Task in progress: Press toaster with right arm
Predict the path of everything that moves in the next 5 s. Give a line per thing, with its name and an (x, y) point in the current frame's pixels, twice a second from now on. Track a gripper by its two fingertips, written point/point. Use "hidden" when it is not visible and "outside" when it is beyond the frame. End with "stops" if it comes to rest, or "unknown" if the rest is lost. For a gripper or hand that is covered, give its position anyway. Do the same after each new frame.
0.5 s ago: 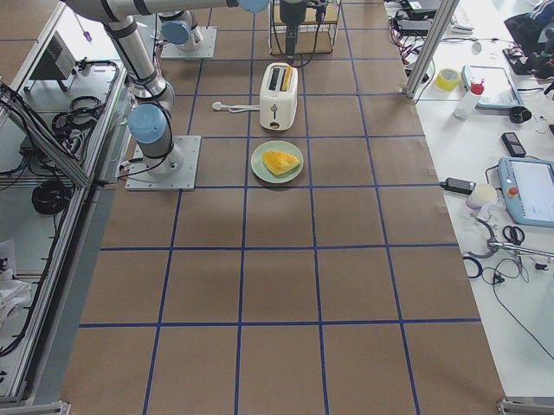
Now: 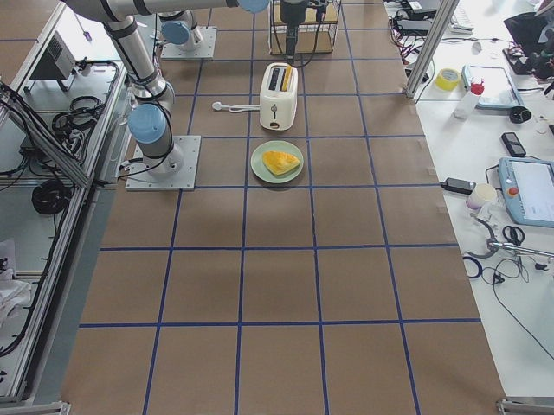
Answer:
toaster lever: (274, 108) (274, 108) (274, 108) (274, 110) (274, 114) (274, 118) (274, 121) (274, 124) (274, 123) (274, 121) (274, 113)
black robot gripper: (290, 64)/(290, 62) (283, 74)/(284, 73) (276, 84)/(278, 83) (273, 97)/(276, 97) (273, 112)/(276, 112) (273, 117)/(276, 117) (273, 121)/(276, 121) (273, 124)/(276, 124) (274, 123)/(277, 123) (277, 117)/(280, 117) (288, 93)/(290, 92)

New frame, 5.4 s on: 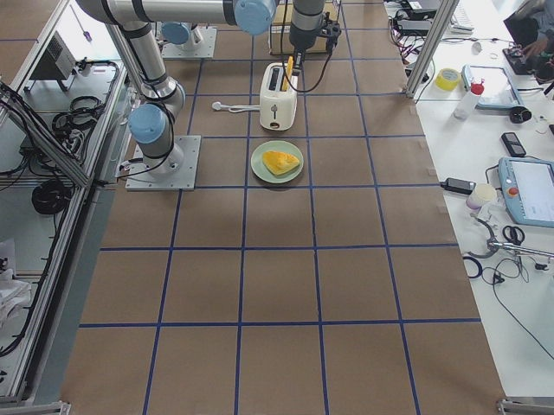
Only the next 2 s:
black robot gripper: (296, 75)/(297, 73) (299, 62)/(299, 60) (302, 56)/(302, 54) stops

